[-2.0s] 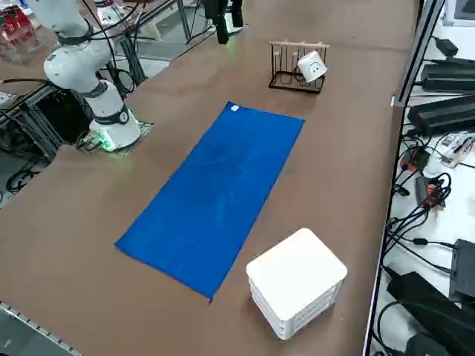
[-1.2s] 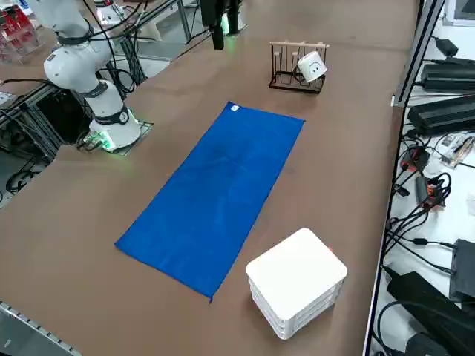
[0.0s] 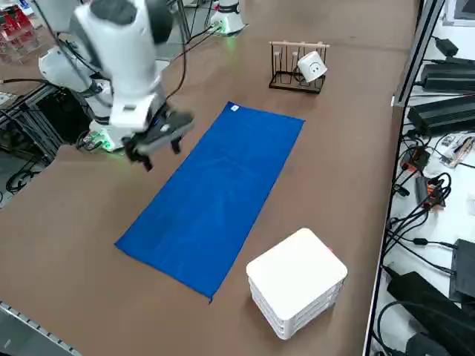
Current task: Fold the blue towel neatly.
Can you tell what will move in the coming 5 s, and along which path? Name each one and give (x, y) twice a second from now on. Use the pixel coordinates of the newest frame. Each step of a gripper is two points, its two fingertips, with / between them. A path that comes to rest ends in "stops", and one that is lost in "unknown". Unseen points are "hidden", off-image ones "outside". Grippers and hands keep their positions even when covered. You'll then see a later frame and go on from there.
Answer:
blue towel: (212, 199) (212, 199) (212, 199) (212, 199) (212, 199) (212, 199) (212, 199) (212, 198) (216, 194) (219, 191) (225, 184)
gripper: (149, 166)/(178, 150) (111, 204)/(139, 189) (94, 230)/(117, 217) (98, 241)/(121, 229) (100, 246)/(123, 235) (104, 250)/(124, 241) (107, 249)/(126, 241) (113, 248)/(127, 242) (120, 243)/(121, 243) (130, 215)/(130, 215) (165, 173)/(165, 172)

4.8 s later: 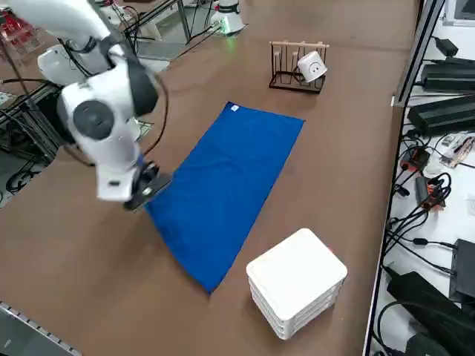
blue towel: (221, 189) (228, 178) (235, 167) (239, 159) (240, 155) (241, 150) (242, 147) (243, 144) stops
gripper: (144, 194)/(144, 194) (183, 154)/(183, 154) (206, 128)/(206, 128) (211, 117)/(212, 116) (215, 107)/(216, 106) (221, 94)/(221, 94) (225, 92)/(225, 92) (230, 89)/(230, 89) (234, 85)/(234, 85) (235, 86)/(236, 86) (234, 91)/(234, 91)

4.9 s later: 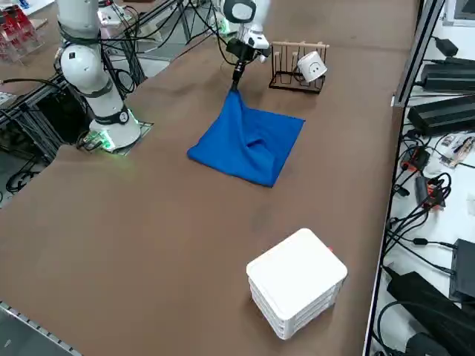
gripper: (234, 90)/(234, 90) (233, 92)/(233, 92) (226, 97)/(227, 96) (227, 96)/(227, 96) (228, 95)/(228, 94) (227, 95)/(228, 94) (233, 92)/(236, 89) (241, 85)/(247, 81) (246, 105)/(249, 97) (254, 120)/(251, 109) (255, 131)/(251, 121)

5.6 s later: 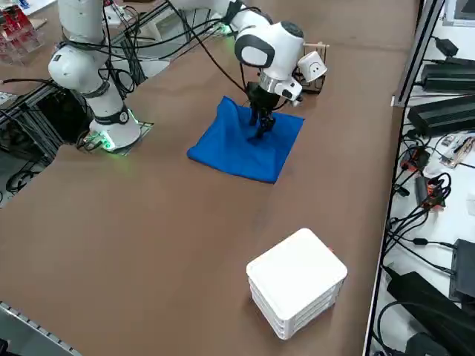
gripper: (258, 139)/(252, 126) (256, 140)/(250, 128) (254, 144)/(249, 131) (251, 142)/(247, 129) (250, 139)/(246, 129) (250, 136)/(248, 131) (253, 131)/(253, 130) (260, 124)/(260, 123) (265, 117)/(265, 116) (272, 114)/(272, 113) (277, 110)/(277, 110)

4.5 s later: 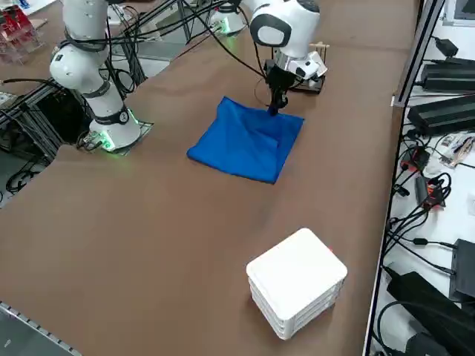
gripper: (272, 114)/(272, 113) (277, 110)/(277, 110) (284, 106)/(283, 106) (290, 105)/(289, 104) (294, 103)/(293, 102) (297, 104)/(297, 103) (299, 104)/(298, 104) (300, 105)/(300, 105) (303, 109)/(302, 104) (305, 108)/(302, 94) (300, 110)/(298, 95)

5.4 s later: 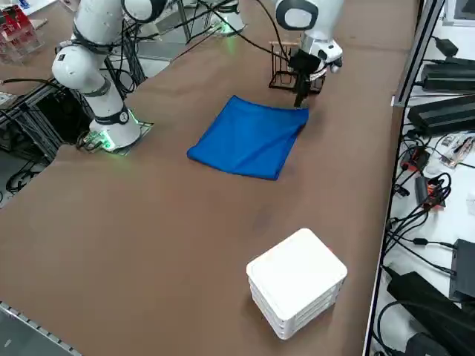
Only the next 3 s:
gripper: (297, 106)/(296, 91) (292, 77)/(293, 62) (284, 52)/(289, 37) (267, 36)/(277, 21) (247, 37)/(261, 22) (219, 43)/(235, 27) (210, 37)/(225, 22)

